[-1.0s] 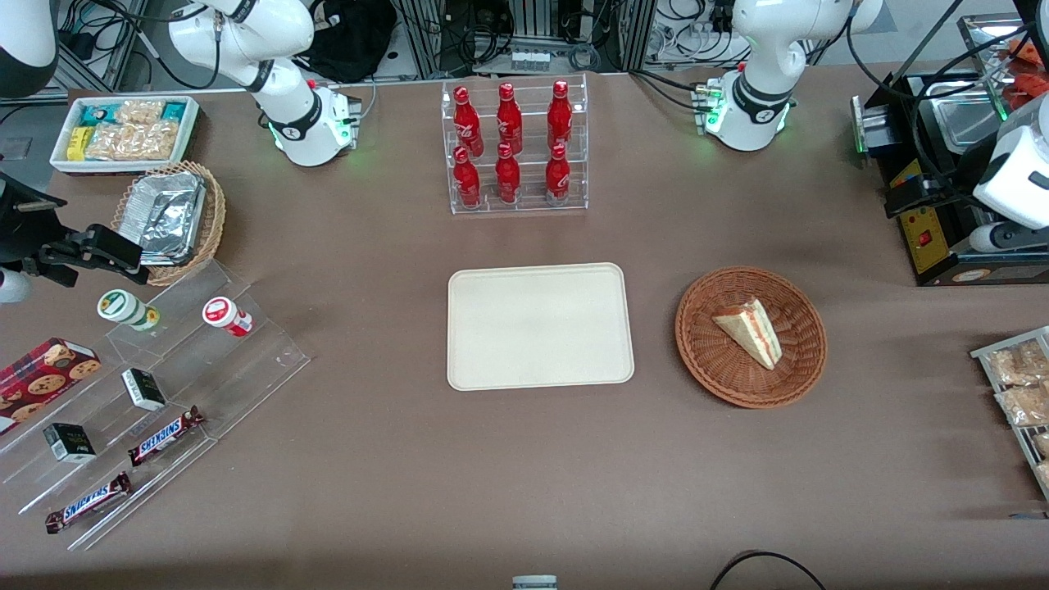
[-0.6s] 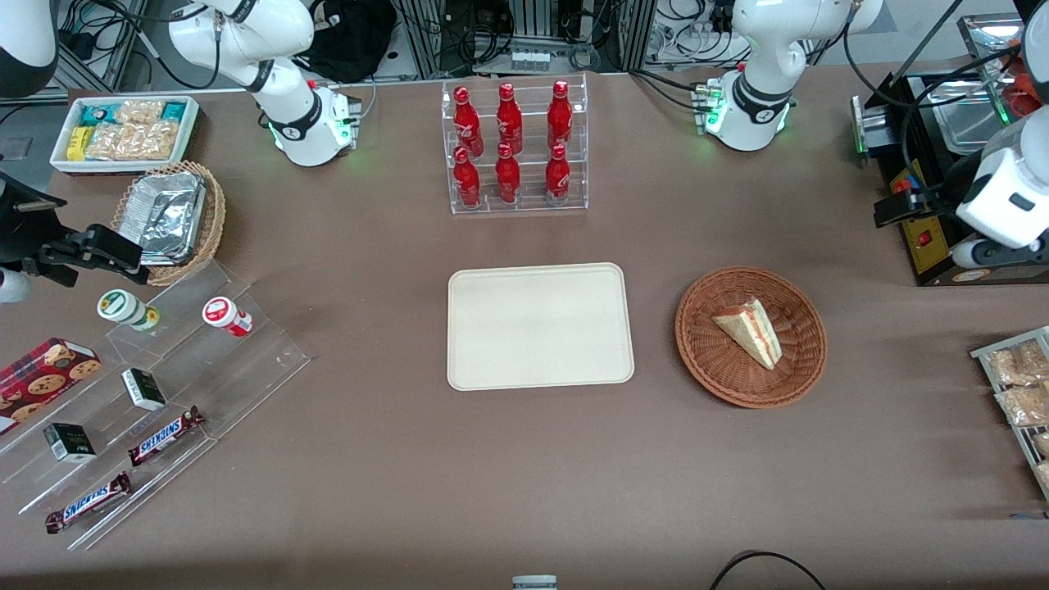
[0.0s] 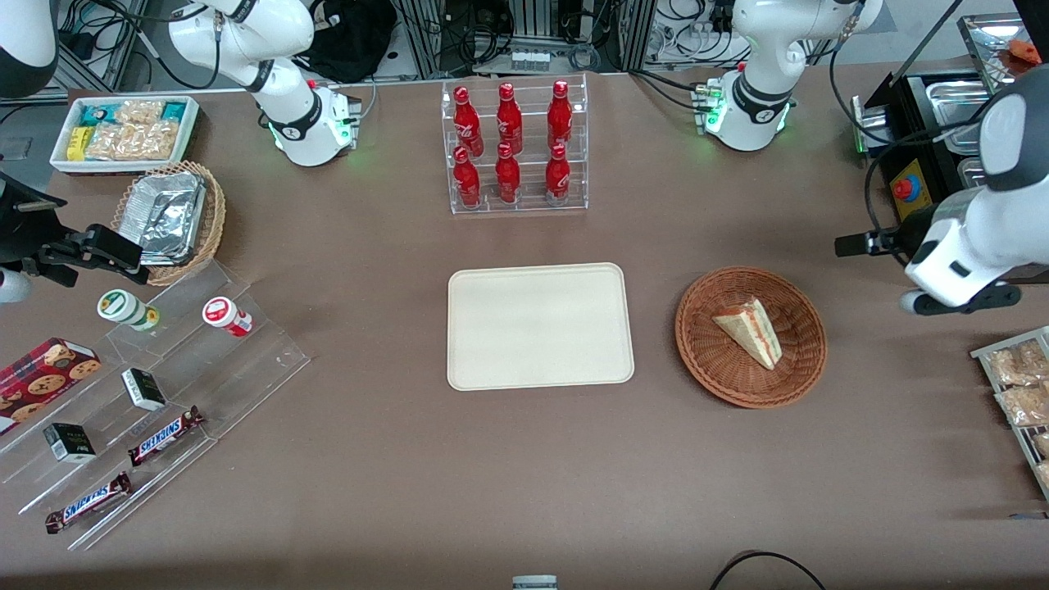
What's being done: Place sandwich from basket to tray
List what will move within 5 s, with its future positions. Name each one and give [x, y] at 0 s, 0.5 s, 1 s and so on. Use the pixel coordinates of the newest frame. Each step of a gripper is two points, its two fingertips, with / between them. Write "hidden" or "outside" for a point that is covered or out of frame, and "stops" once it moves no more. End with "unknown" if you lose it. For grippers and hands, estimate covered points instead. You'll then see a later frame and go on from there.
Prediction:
triangular sandwich: [749, 331] [749, 331] [749, 331] [749, 331] [749, 331] [749, 331] [749, 331] [749, 331] [749, 331] [722, 328] [677, 323]
gripper: [839, 248]/[897, 240] [812, 266]/[866, 260] [777, 291]/[829, 288] [771, 300]/[822, 292] [756, 319]/[803, 304] [742, 326]/[783, 305] [728, 335]/[757, 306] [728, 334]/[756, 305] [736, 327]/[750, 311] [743, 315]/[747, 310] [728, 305]/[734, 301]

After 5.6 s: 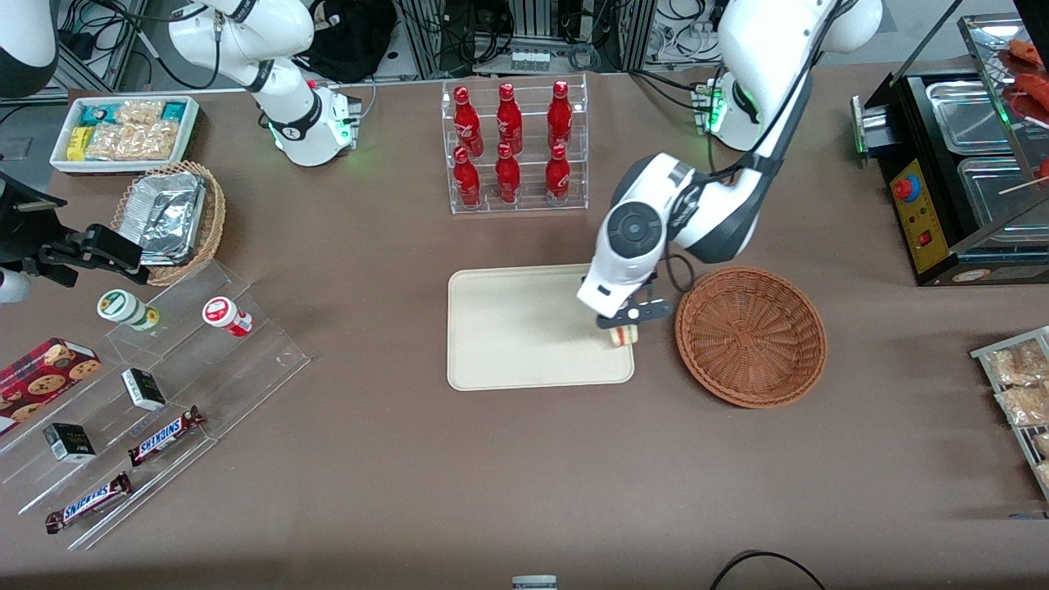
triangular sandwich: [621, 316] [571, 320] [545, 320] [536, 320] stops
gripper: [611, 290]/[618, 288] [558, 295]/[564, 294] [535, 296]/[541, 296] [528, 298]/[540, 296] [504, 300]/[548, 295] [538, 293]/[585, 286] [613, 309]/[663, 298] [687, 291]/[740, 284] [762, 263]/[817, 260] [827, 231]/[887, 232] [860, 227]/[925, 227]

